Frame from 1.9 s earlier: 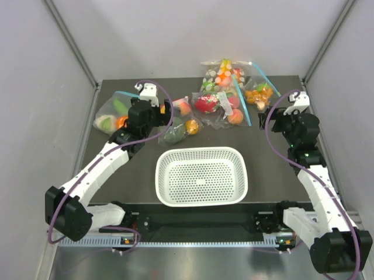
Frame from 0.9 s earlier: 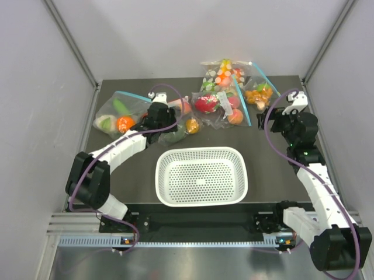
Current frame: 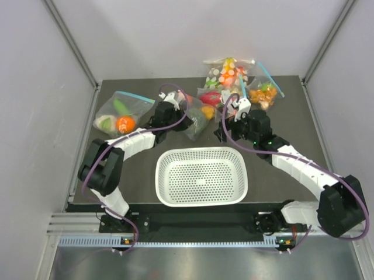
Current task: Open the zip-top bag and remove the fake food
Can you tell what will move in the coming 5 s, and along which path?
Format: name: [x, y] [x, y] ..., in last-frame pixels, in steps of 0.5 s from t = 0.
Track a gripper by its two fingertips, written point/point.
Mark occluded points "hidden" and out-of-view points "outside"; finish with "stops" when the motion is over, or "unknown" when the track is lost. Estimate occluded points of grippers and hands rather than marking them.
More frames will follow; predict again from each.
clear bag with red zip: [194, 116] [191, 121] [190, 124] [191, 124] [192, 121] [193, 122] [194, 123] [194, 122] [187, 118] stops
fake peach: [185, 100] [176, 110] [171, 116] [171, 117] [174, 118] [174, 119] [175, 120] [175, 119] [172, 103] [174, 100] [180, 101]
yellow-green fake mango: hidden hidden [183, 132] [183, 134] [183, 132] [184, 133] [190, 132] [190, 131] [189, 119] [190, 117] [193, 119]
small fake orange: [207, 112] [206, 108] [205, 106] [206, 107] [199, 106] [198, 107] [200, 107] [201, 107] hidden hidden hidden
green fake melon: [196, 121] [199, 124] [202, 125] [203, 125] [203, 121] [204, 121] [206, 120] [205, 121] [194, 128] [190, 131] [190, 131]
robot's left gripper: [193, 122]/[193, 122] [209, 121]/[209, 121] [212, 116]/[212, 116] [207, 119]/[215, 117] [166, 126]/[178, 121] [160, 138]/[172, 133] [171, 138]/[181, 132] [180, 131]/[180, 131] [185, 108]/[185, 108] [186, 107]/[186, 107] [192, 110]/[192, 110]
robot's right gripper: [215, 131]/[231, 123] [206, 130]/[222, 123] [209, 132]/[226, 126] [215, 131]/[215, 131] [218, 125]/[218, 125] [219, 125]/[219, 125] [220, 125]/[220, 125] [221, 126]/[222, 126] [218, 113]/[230, 109] [202, 113]/[215, 104] [189, 127]/[199, 117]

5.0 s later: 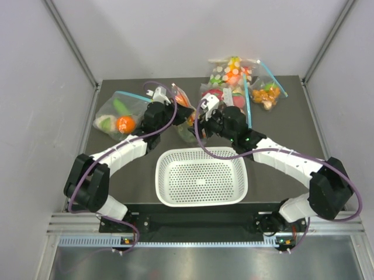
clear bag with red zip: [188, 117] [189, 118] [195, 118] [196, 120] [196, 121] [196, 122] [195, 122] [183, 118] [175, 124] [175, 126] [174, 128]
fake peach: [181, 101] [181, 102] [189, 105] [189, 109] [188, 113] [188, 113] [188, 113] [178, 110] [174, 117] [177, 120] [177, 122]
yellow-green fake mango: [193, 119] [195, 123] [201, 120] [201, 124] [199, 128] [199, 129] [199, 129] [191, 124] [183, 134] [183, 136] [182, 139]
small fake orange: hidden hidden [183, 124] [183, 127] [183, 129] [184, 129] [181, 127] [160, 117] [152, 120] [152, 122] hidden
green fake melon: [191, 131] [192, 132] [197, 133] [198, 134] [198, 135] [198, 135] [196, 134] [176, 127] [164, 133] stops
robot's left gripper: [193, 110]/[193, 110] [193, 112]/[195, 111] [164, 105]/[176, 105] [177, 106]/[187, 109] [180, 99]/[188, 102] [178, 100]/[185, 103] [185, 102]/[185, 102] [176, 97]/[176, 97] [175, 105]/[175, 105] [176, 108]/[176, 108] [177, 113]/[177, 113]
robot's right gripper: [189, 128]/[199, 117] [196, 123]/[196, 123] [206, 118]/[206, 118] [207, 126]/[207, 126] [206, 127]/[206, 127] [206, 128]/[206, 128] [206, 128]/[206, 128] [201, 116]/[206, 111] [195, 100]/[204, 89] [181, 106]/[188, 95] [179, 106]/[187, 97]

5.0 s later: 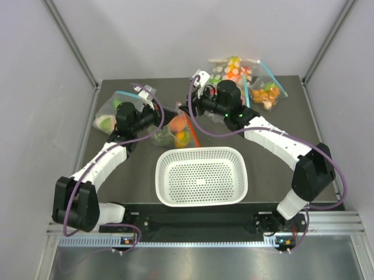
clear bag with red zip: [174, 128] [174, 128] [174, 128] [174, 128] [175, 128] [176, 128] [178, 128] stops
fake peach: [177, 123] [178, 123] [177, 123] [178, 123] [179, 124] [180, 124] [184, 124] [186, 124] stops
yellow-green fake mango: [182, 139] [182, 139] [183, 139] [183, 139] [185, 139] [186, 139] [190, 139] [191, 139] stops
small fake orange: hidden hidden hidden hidden [152, 123] [152, 122] [156, 121] [157, 121] stops
green fake melon: [162, 135] [162, 135] [163, 135] [163, 136] [164, 136] [165, 136] [168, 136] [169, 135] stops
robot's left gripper: [177, 113]/[177, 113] [178, 113]/[178, 113] [178, 113]/[178, 113] [176, 114]/[178, 114] [174, 105]/[182, 110] [181, 109]/[183, 111] [186, 110]/[186, 110] [188, 110]/[188, 110] [188, 111]/[188, 111] [188, 110]/[188, 111] [186, 101]/[188, 106]
robot's right gripper: [179, 106]/[186, 97] [176, 107]/[182, 98] [177, 106]/[179, 103] [179, 105]/[180, 105] [181, 106]/[182, 106] [183, 105]/[183, 104] [188, 109]/[188, 108] [190, 111]/[191, 110] stops

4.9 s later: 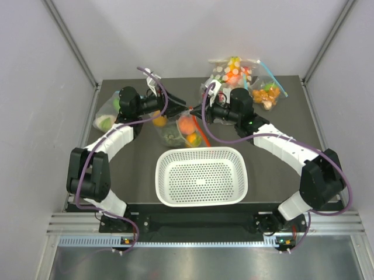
fake peach: [187, 125] [186, 125] [186, 125] [186, 125] [186, 126] [185, 125] [185, 123] [185, 119] [193, 121] stops
small fake orange: [159, 119] [158, 120] [158, 120] [158, 120] [158, 120] [158, 120] [157, 119] [158, 120] [166, 117] stops
green fake melon: [172, 135] [172, 135] [172, 135] [172, 135] [172, 135] [171, 135] [171, 134] [175, 134] [180, 135] stops
robot's left gripper: [186, 102]/[188, 107] [188, 102]/[189, 106] [189, 103]/[190, 107] [191, 105]/[191, 108] [191, 107]/[191, 107] [191, 105]/[191, 105] [185, 101]/[185, 101] [176, 95]/[176, 95] [166, 91]/[166, 91] [187, 100]/[194, 105] [193, 100]/[204, 104]
robot's right gripper: [191, 111]/[191, 110] [190, 112]/[191, 111] [190, 112]/[191, 111] [190, 112]/[191, 111] [190, 112]/[190, 112] [191, 113]/[192, 112] [193, 112]/[194, 111] [198, 116]/[198, 116] [207, 122]/[207, 122] [206, 123]/[207, 122] [203, 125]/[204, 124]

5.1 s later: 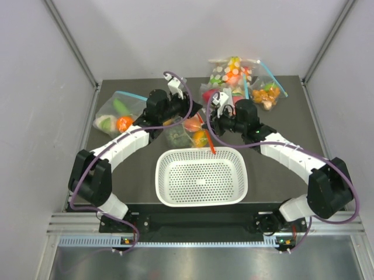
clear bag with red zip: [186, 127] [185, 126] [179, 123] [178, 124] [179, 126] [177, 127] [176, 127] [176, 128] [173, 129] [179, 120] [180, 120]
fake peach: [192, 123] [188, 118] [179, 115] [177, 115] [178, 117] [177, 117] [176, 118] [176, 120] [173, 121] [177, 114] [179, 112]
yellow-green fake mango: [200, 139] [198, 135] [192, 130] [191, 131] [190, 134] [188, 135] [186, 136] [186, 137] [186, 135] stops
small fake orange: [167, 120] [163, 120] [158, 124] [157, 124] [158, 123] [156, 123] [156, 121] [156, 120] [153, 123] hidden hidden
green fake melon: [178, 136] [177, 135] [175, 134] [174, 135] [175, 136] [173, 136] stops
robot's left gripper: [197, 103]/[201, 105] [188, 98]/[188, 98] [172, 91]/[172, 91] [173, 93]/[173, 93] [176, 98]/[176, 98] [175, 99]/[175, 99] [177, 100]/[177, 100] [179, 101]/[180, 101] [163, 92]/[180, 97] [159, 104]/[177, 107] [165, 113]/[179, 114]
robot's right gripper: [203, 125]/[203, 124] [203, 126]/[204, 125] [208, 129]/[209, 129] [208, 136]/[216, 127] [199, 124]/[208, 114] [192, 127]/[200, 117] [189, 130]/[197, 121] [185, 129]/[185, 129] [186, 123]/[186, 123] [187, 117]/[187, 117] [186, 117]/[186, 117]

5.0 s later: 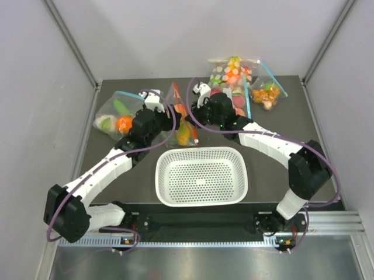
clear bag with red zip: [180, 120] [178, 120] [183, 117] [185, 118] [187, 122] [188, 125] [189, 128] [190, 131] [190, 131] [189, 129] [187, 128]
fake peach: [179, 112] [178, 110] [183, 110] [187, 111] [191, 116] [192, 119] [191, 122] [190, 125] [190, 125] [190, 123] [189, 121]
yellow-green fake mango: [183, 134] [183, 134] [188, 127] [190, 128] [190, 134] [190, 136] [190, 136] [190, 137] [189, 139] [192, 136] [196, 129]
robot's left gripper: [166, 113]/[180, 114] [177, 117]/[179, 117] [172, 113]/[172, 113] [175, 115]/[175, 115] [180, 118]/[180, 118] [181, 120]/[181, 120] [182, 126]/[182, 126] [182, 135]/[182, 135] [184, 134]/[184, 134] [183, 131]/[183, 131] [184, 123]/[184, 123]
robot's right gripper: [186, 118]/[186, 118] [186, 118]/[186, 118] [202, 109]/[202, 109] [203, 110]/[208, 108] [195, 114]/[204, 108] [189, 131]/[197, 127] [189, 141]/[199, 134] [187, 145]/[197, 138] [186, 143]/[196, 137] [191, 139]/[197, 136] [197, 126]/[204, 123]

